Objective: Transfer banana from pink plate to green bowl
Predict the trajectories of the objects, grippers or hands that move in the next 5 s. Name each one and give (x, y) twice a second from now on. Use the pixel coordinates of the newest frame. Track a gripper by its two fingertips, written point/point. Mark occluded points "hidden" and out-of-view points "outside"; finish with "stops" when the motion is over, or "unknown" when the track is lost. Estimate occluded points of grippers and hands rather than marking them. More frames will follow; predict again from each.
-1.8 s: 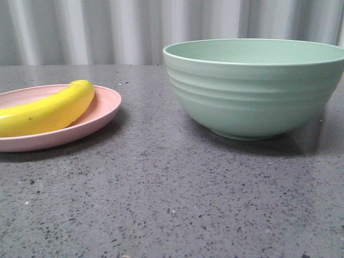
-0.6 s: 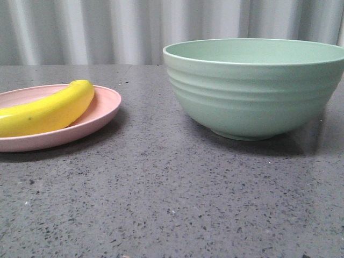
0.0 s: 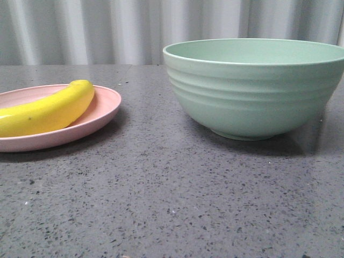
yellow banana: (43, 112) (43, 112) (43, 112) (43, 112) (43, 112) (43, 112) (43, 112) (43, 112) (43, 112) (43, 112) (37, 106)

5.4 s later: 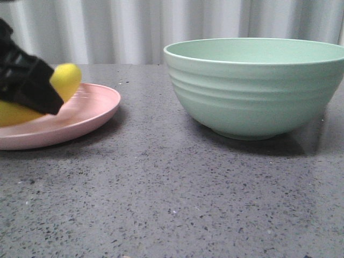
yellow banana: (31, 100) (76, 69) (122, 37) (127, 29) (134, 49) (183, 35) (237, 37) (279, 71) (288, 80) (288, 82) (288, 83)
left black gripper: (59, 110)/(42, 96) (119, 80)/(97, 66) (178, 51)/(153, 37) (187, 41)/(162, 28) (164, 22)/(137, 13) outside outside outside outside outside outside
right black gripper: outside outside outside (207, 0)/(221, 15) (202, 8)/(218, 9) outside outside outside outside outside outside

